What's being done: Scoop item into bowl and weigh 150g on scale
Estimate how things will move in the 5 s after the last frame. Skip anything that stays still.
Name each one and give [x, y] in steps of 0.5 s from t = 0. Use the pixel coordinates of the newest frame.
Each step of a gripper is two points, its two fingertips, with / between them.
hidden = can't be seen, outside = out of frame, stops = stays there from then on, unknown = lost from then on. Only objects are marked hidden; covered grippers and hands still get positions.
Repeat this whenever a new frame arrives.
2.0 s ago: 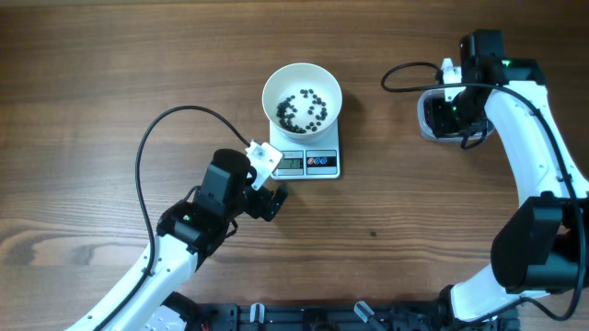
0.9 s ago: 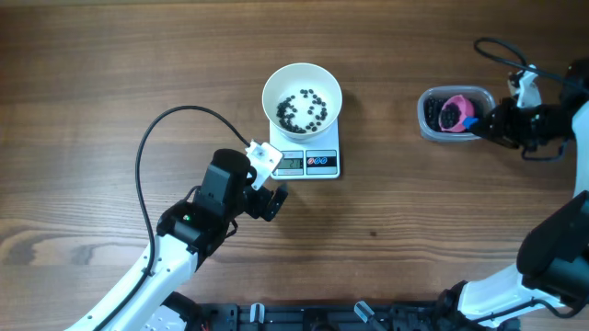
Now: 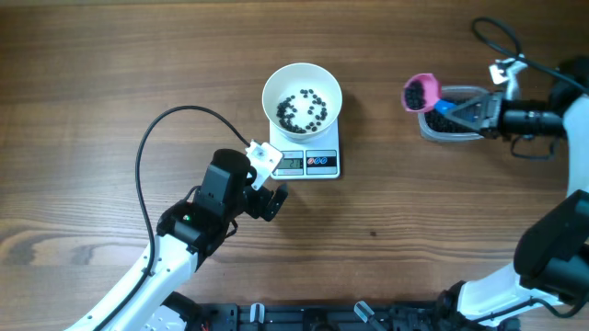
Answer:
pink scoop with blue handle: [428, 97] [360, 82] [319, 100] [315, 95] [315, 95] [355, 74] [471, 91] hidden hidden hidden [454, 109]
robot's right gripper: [447, 114]/[448, 115] [380, 98]/[381, 98] [338, 114]/[340, 112] [332, 113]/[334, 111] [332, 113]/[335, 110] [374, 91]/[377, 89] [473, 113]/[477, 113] [480, 128]/[484, 128] [476, 121]/[479, 121] [457, 127]/[460, 127] [448, 127]/[451, 127]

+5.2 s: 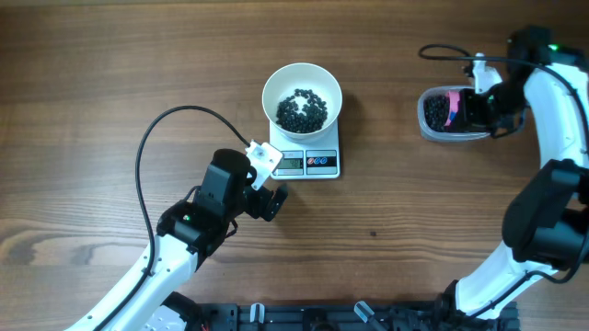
pink scoop with blue handle: [454, 109] [451, 108] [467, 104] [450, 88] [389, 81] [341, 86] [318, 90] hidden [344, 67] [427, 80] [460, 95]
robot's right gripper: [453, 126]/[455, 126] [460, 124]/[462, 125] [482, 124]/[484, 125] [466, 113]/[467, 114] [408, 104]/[409, 105] [339, 119]/[341, 118] [337, 105]/[340, 104] [328, 108]/[330, 105] [363, 91]/[366, 90] [440, 117]/[444, 117] [458, 118]/[461, 119]

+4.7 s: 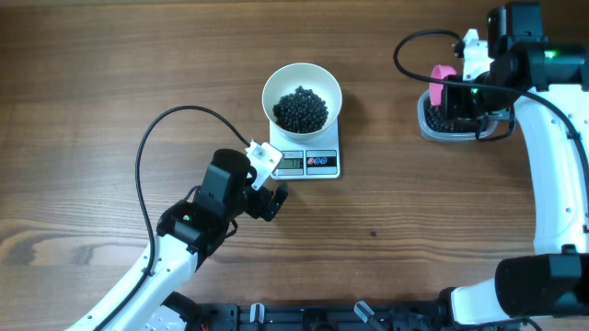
pink scoop with blue handle: [443, 85] [471, 102] [463, 104] [447, 110] [440, 110] [445, 111] [470, 108] [449, 90] [385, 77] [332, 75] [324, 77]
robot's right gripper: [445, 109]/[449, 109] [478, 121]/[481, 121] [472, 120]/[476, 120] [454, 125]/[457, 125] [442, 128]/[445, 128] [450, 127]/[453, 128] [484, 125]/[486, 126] [470, 112]/[472, 113] [401, 94]/[402, 94] [348, 98]/[350, 97] [343, 102]/[346, 100]

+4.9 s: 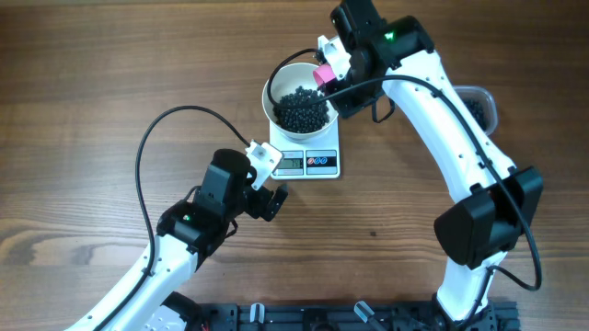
pink scoop with blue handle: [325, 77] [320, 75] [340, 70] [440, 70] [467, 105] hidden hidden [447, 117] [447, 117] [446, 118] [457, 113]
robot's right gripper: [342, 103]/[345, 101] [330, 101]/[332, 99] [352, 85]/[355, 83] [457, 87]/[461, 87] [480, 128]/[484, 127] [482, 130]/[486, 130] [467, 137]/[471, 136] [454, 137]/[457, 136] [442, 138]/[445, 138] [447, 137]/[450, 138] [462, 131]/[465, 132]

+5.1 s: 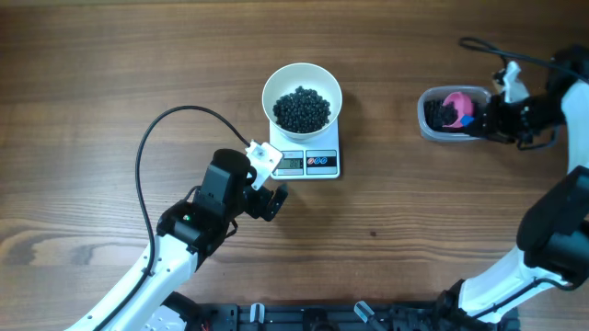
pink scoop with blue handle: [459, 112] [467, 106] [423, 96] [349, 76] [313, 90] [312, 87] [311, 85] [402, 39] [468, 57] [471, 96] hidden
robot's right gripper: [468, 131]/[471, 131] [478, 128]/[479, 129] [437, 116]/[439, 117] [369, 98]/[370, 98] [331, 111]/[333, 110] [331, 101]/[333, 99] [330, 101]/[332, 98] [403, 63]/[406, 62] [484, 83]/[487, 83] [474, 120]/[478, 120] [484, 126]/[487, 126]

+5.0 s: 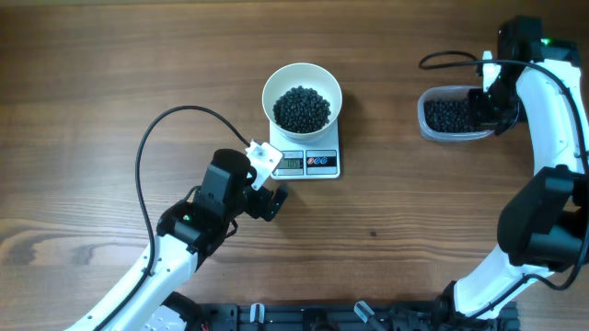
pink scoop with blue handle: hidden [459, 104] [452, 110] [452, 113] [462, 113] [472, 102] [406, 88] [343, 74] [322, 92] hidden [339, 64]
robot's right gripper: [484, 126]/[487, 126] [459, 143]/[462, 143] [442, 142]/[445, 142] [445, 142]/[448, 143] [464, 138]/[466, 139] [472, 129]/[473, 130] [413, 116]/[415, 117] [356, 106]/[358, 106] [337, 124]/[339, 123] [329, 112]/[331, 109] [343, 104]/[345, 101]

